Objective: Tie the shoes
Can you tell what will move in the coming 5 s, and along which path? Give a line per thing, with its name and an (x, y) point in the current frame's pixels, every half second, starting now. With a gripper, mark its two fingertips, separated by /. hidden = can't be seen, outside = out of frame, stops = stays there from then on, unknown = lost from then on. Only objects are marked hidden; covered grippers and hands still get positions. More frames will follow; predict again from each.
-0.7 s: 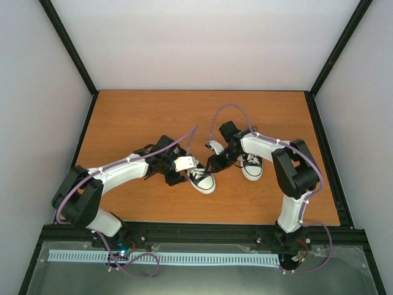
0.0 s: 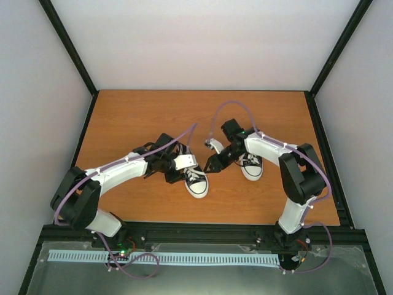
black sneaker with white laces: (192, 171) (192, 171) (192, 171) (192, 171) (192, 171) (192, 171) (192, 171) (192, 171) (203, 169) (215, 163) (218, 159)
robot's left gripper: (184, 167)/(187, 179) (185, 170)/(186, 174) (184, 172)/(184, 173) (178, 172)/(178, 172) (177, 173)/(177, 174) (177, 173)/(177, 174) (172, 164)/(174, 185) (161, 152)/(174, 171) (157, 153)/(171, 172) stops
robot's right gripper: (204, 172)/(210, 169) (197, 165)/(202, 161) (194, 165)/(197, 163) (198, 164)/(198, 164) (202, 165)/(202, 165) (204, 167)/(204, 167) (196, 152)/(203, 147) (171, 152)/(184, 145) (195, 147)/(196, 146) (214, 138)/(216, 137) (207, 124)/(228, 123)

